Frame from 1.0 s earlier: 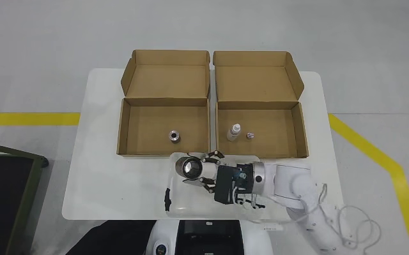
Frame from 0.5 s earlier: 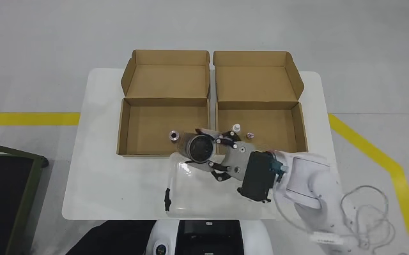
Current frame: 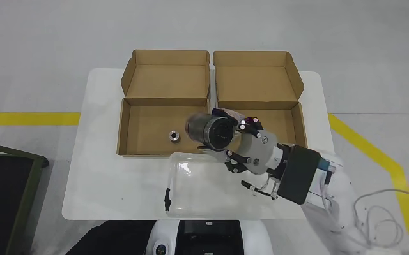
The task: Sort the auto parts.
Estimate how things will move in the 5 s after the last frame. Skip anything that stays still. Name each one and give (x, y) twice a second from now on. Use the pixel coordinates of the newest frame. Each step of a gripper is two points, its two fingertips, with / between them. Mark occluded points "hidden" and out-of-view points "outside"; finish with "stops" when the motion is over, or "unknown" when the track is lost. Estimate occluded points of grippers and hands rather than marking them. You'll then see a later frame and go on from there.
dark metal cylindrical sleeve: (210, 130) (204, 131) (196, 134) (187, 136) (185, 134) (185, 132) (188, 132) (191, 133) (193, 134) stops
robot's right gripper: (200, 148)/(215, 112) (201, 144)/(217, 108) (183, 147)/(192, 121) (179, 147)/(186, 126) (180, 143)/(186, 124) (179, 140)/(185, 124) (182, 138)/(187, 122) (184, 139)/(189, 124) (184, 146)/(194, 119) (181, 143)/(196, 103) (202, 145)/(224, 101)

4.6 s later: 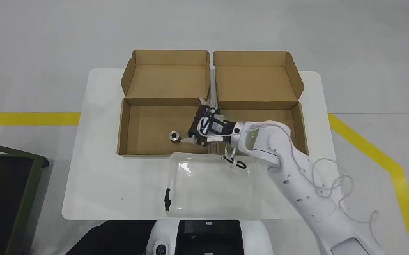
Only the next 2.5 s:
robot's right gripper: (182, 143)/(198, 101) (208, 146)/(231, 103) (243, 151)/(274, 115) (276, 160)/(314, 129) (293, 164)/(334, 137) (295, 165)/(337, 138)

